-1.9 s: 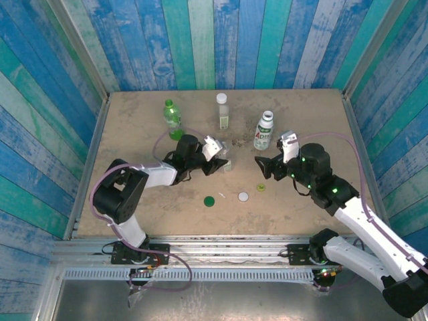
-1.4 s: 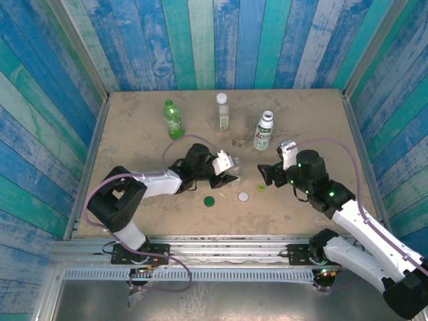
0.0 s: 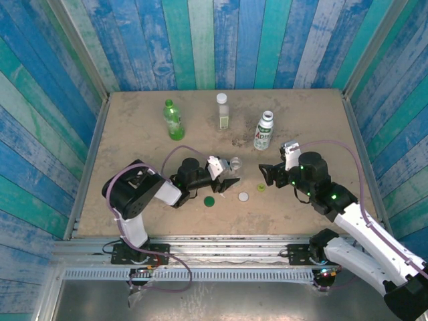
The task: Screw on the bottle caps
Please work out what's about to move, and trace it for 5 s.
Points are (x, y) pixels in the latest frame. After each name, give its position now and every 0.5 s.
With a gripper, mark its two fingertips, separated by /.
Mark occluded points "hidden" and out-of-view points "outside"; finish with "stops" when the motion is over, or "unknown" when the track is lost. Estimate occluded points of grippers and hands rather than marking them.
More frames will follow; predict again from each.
white bottle cap: (243, 197) (243, 197) (243, 197) hidden hidden hidden hidden (236, 165) (235, 165) (233, 166) hidden
robot's left gripper: (232, 165)/(239, 179) (232, 166)/(237, 177) (225, 163)/(230, 175) (225, 164)/(230, 175) (225, 164)/(230, 176) (225, 164)/(230, 176) (227, 166)/(231, 179) (230, 169)/(233, 182) stops
robot's right gripper: (260, 165)/(281, 158) (256, 172)/(276, 163) (240, 194)/(253, 185) (237, 198)/(247, 191) (239, 199)/(247, 193) (239, 199)/(247, 193) (240, 186)/(248, 181) (235, 169)/(244, 164) (233, 167)/(241, 162) (229, 169)/(237, 163) (228, 168)/(236, 163)

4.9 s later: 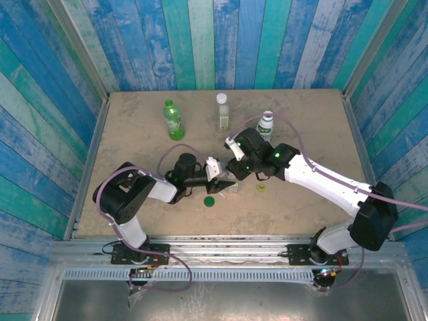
white bottle cap: hidden hidden hidden (233, 167) (233, 167) (233, 167) (233, 167) (233, 168) (233, 168) (235, 174) (236, 176)
robot's right gripper: (228, 168)/(236, 163) (228, 171)/(239, 164) (233, 163)/(242, 158) (233, 163)/(238, 160) (238, 176)/(240, 175) (236, 161)/(240, 159) (235, 182)/(237, 181) (237, 162)/(240, 161) (235, 181)/(237, 179) (245, 186)/(249, 167) (239, 184)/(237, 168)

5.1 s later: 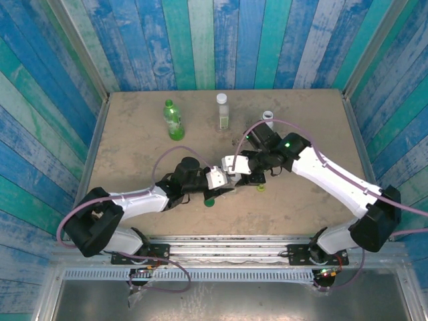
small clear bottle: (230, 183) (229, 183) (227, 181) (225, 178) (225, 175) (225, 174) (225, 174) (225, 174) (225, 174) (225, 171) (225, 169)
white bottle cap: (236, 176) (235, 176) (239, 175) (239, 173) (240, 170) (240, 170) (240, 170) (239, 170) (239, 168) (237, 165) (235, 162)
robot's left gripper: (230, 176)/(233, 189) (230, 175)/(233, 190) (231, 167)/(237, 189) (233, 172)/(236, 187) (230, 167)/(234, 181) stops
robot's right gripper: (236, 185)/(234, 171) (234, 182)/(232, 172) (240, 181)/(240, 171) (238, 179)/(238, 168) (236, 171)/(242, 164) (241, 171)/(253, 158) (242, 178)/(244, 161) (240, 174)/(241, 164) (241, 173)/(243, 164) (244, 170)/(252, 152) (237, 167)/(244, 152)

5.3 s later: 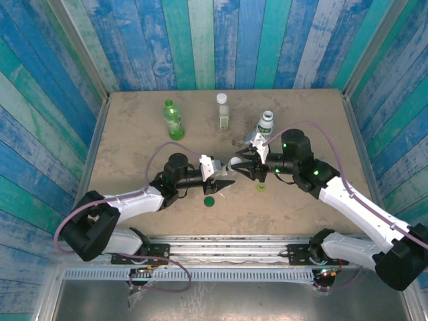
small clear bottle: (225, 171) (225, 166) (226, 164) (227, 163) (230, 162) (228, 152) (221, 141) stops
white bottle cap: (235, 163) (233, 157) (232, 155) (231, 153) (234, 150) (230, 139) (221, 128) (222, 127) stops
robot's left gripper: (231, 168)/(234, 182) (230, 163)/(234, 175) (226, 152)/(233, 163) (229, 159)/(234, 172) (228, 155)/(236, 175) (204, 158)/(220, 174) (194, 157)/(212, 169) (196, 157)/(213, 170) (175, 141)/(196, 147) (160, 114)/(183, 114) (156, 101)/(178, 100)
robot's right gripper: (232, 166)/(237, 155) (230, 160)/(234, 152) (226, 150)/(234, 141) (225, 154)/(235, 141) (225, 156)/(231, 149) (228, 141)/(236, 136) (215, 130)/(222, 125) (212, 131)/(225, 122) (226, 123)/(248, 111) (237, 142)/(258, 127) (239, 146)/(260, 130)

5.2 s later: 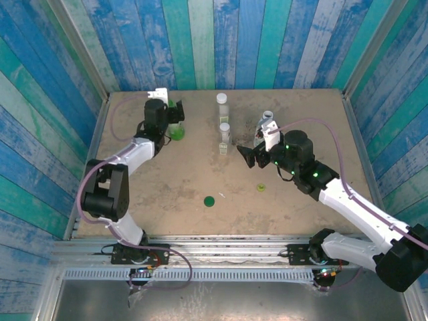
green plastic bottle: (173, 120) (173, 120) (173, 120) (180, 140) (204, 160) (224, 165) (229, 170) (232, 172) stops
robot's left gripper: (158, 103)/(180, 102) (164, 109)/(181, 108) (168, 109)/(180, 110) (172, 128)/(184, 130) (202, 150)/(213, 157) (229, 152)/(235, 164) (234, 157)/(239, 169) (238, 160)/(241, 173) (234, 161)/(240, 181) (229, 156)/(238, 178) (231, 154)/(239, 174)
robot's right gripper: (239, 147)/(259, 131) (238, 148)/(258, 132) (238, 148)/(258, 132) (238, 147)/(258, 133) (241, 150)/(262, 137) (253, 159)/(275, 149) (250, 165)/(271, 155) (256, 161)/(280, 153) (259, 161)/(282, 153) (259, 165)/(282, 157) (259, 165)/(282, 158)

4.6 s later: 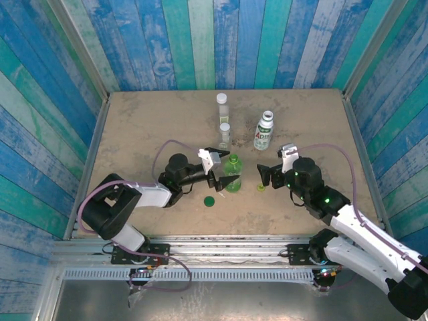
robot's left gripper: (230, 154)/(238, 176) (232, 154)/(240, 174) (234, 157)/(240, 172) (238, 161)/(242, 176) stops
robot's right gripper: (259, 165)/(282, 158) (259, 165)/(282, 158) (260, 165)/(283, 158) (263, 168)/(286, 162) (260, 177)/(282, 170) (259, 177)/(280, 170) (257, 179)/(272, 174) (256, 185)/(266, 181) (257, 186)/(264, 183) stops

